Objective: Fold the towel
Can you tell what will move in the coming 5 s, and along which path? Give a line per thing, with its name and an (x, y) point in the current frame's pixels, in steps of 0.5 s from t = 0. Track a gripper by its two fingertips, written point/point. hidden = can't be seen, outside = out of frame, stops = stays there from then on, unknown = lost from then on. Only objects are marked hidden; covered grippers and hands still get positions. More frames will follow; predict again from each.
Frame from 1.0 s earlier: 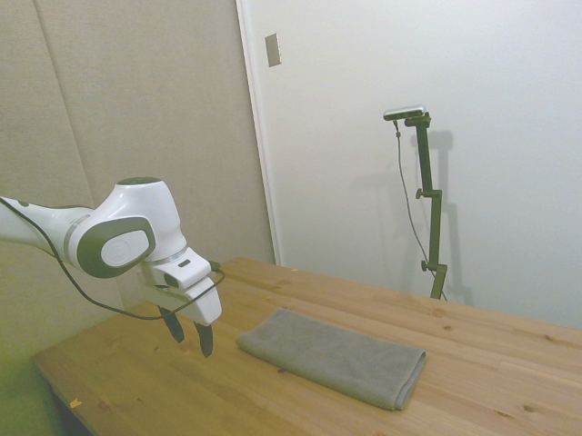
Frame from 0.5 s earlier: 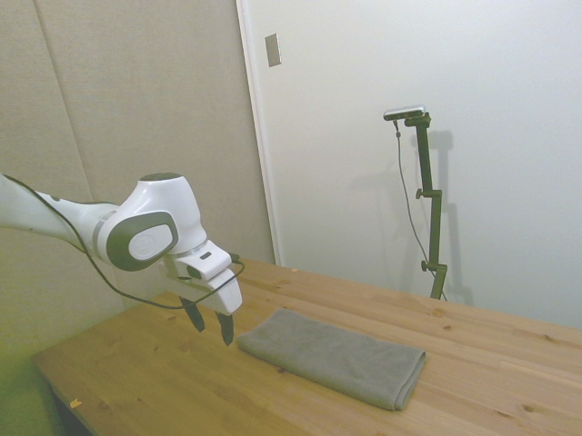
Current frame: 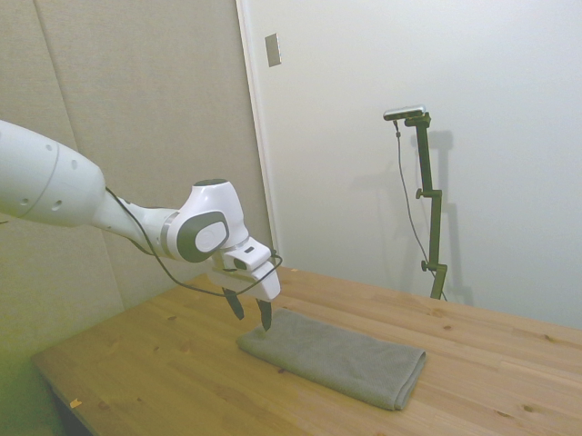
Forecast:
gripper: (268, 325)/(244, 316) (269, 315)/(251, 312) (268, 319)/(252, 320) (273, 319)/(256, 324) (267, 319)/(252, 327) (275, 324)/(261, 333) (293, 325)/(277, 334) (289, 326)/(274, 332) (284, 329)/(277, 332) (283, 324)/(282, 324) (291, 300)/(291, 300)

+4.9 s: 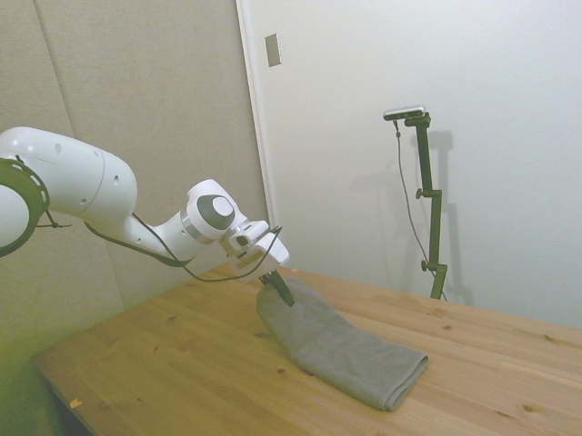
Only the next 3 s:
gray towel: (337, 348) (340, 344) (348, 345) (354, 352) (359, 358) (361, 361) (362, 362)
gripper: (289, 304)/(289, 304) (300, 296)/(300, 296) (323, 309)/(323, 309) (340, 328)/(339, 328) (354, 347)/(353, 347) (368, 350)/(362, 346) (381, 346)/(366, 337)

